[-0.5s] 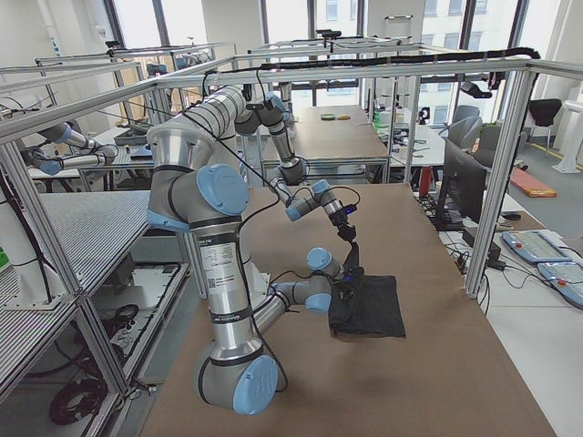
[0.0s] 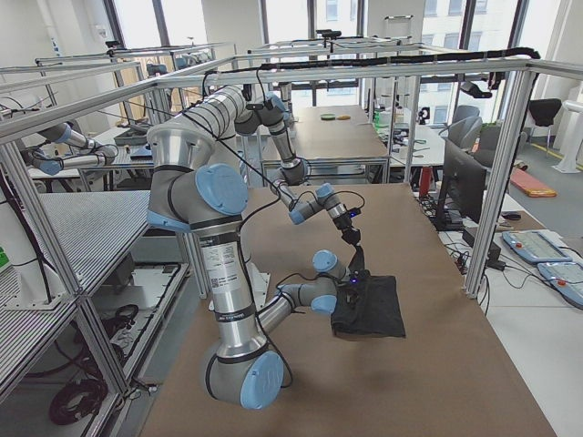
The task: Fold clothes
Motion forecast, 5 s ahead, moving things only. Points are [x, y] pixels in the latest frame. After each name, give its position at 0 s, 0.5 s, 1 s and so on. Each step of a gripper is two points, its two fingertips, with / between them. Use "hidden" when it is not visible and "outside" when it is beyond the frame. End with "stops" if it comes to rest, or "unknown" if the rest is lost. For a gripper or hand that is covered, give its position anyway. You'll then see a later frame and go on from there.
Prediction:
left gripper: [354, 247]/[358, 245] [357, 249]/[364, 247] [360, 251]/[369, 248] [360, 241]/[370, 238] [359, 230]/[370, 226] [360, 228]/[371, 225] stops

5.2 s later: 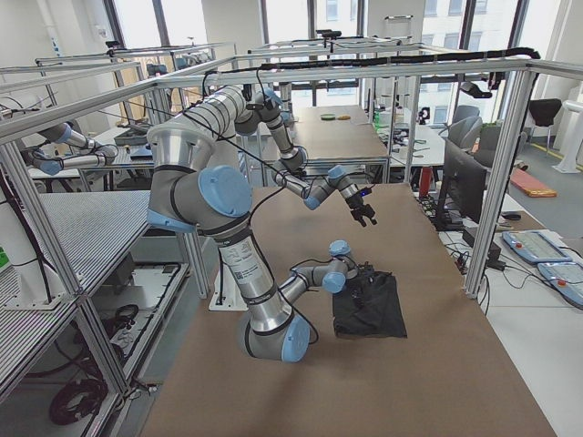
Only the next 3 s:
left gripper: [364, 227]/[375, 224] [366, 225]/[377, 222] [368, 224]/[379, 221] [370, 222]/[381, 220] [369, 210]/[379, 207] [369, 197]/[377, 194] [368, 184]/[376, 180]
right gripper: [359, 310]/[363, 305] [381, 312]/[384, 308] [403, 314]/[406, 311] [425, 317]/[428, 314] outside outside outside

